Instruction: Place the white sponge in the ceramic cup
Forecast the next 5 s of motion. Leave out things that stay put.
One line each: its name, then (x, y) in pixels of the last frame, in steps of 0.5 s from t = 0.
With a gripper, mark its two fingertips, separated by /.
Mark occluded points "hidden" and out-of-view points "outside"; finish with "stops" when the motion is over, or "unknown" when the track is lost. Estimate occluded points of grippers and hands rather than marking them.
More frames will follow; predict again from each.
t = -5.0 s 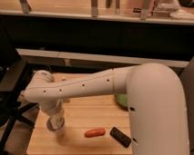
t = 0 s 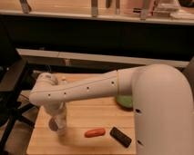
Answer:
robot's right gripper: (63, 119)/(61, 119) (64, 119)/(62, 119) (64, 119)/(62, 119) (65, 119)/(63, 119) (65, 119)/(63, 119) (67, 119)/(62, 120) (68, 119)/(62, 120) (71, 118)/(58, 122) (69, 119)/(61, 121) stops

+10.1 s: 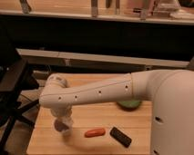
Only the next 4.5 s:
robot's right gripper: (67, 119)/(65, 120) (68, 119)/(65, 121) (68, 119)/(66, 121) (68, 119)/(66, 121) (69, 119)/(66, 121) (69, 119)/(67, 121) (70, 119)/(68, 121) (70, 119)/(68, 121) (72, 118)/(68, 121) (73, 117)/(67, 122)

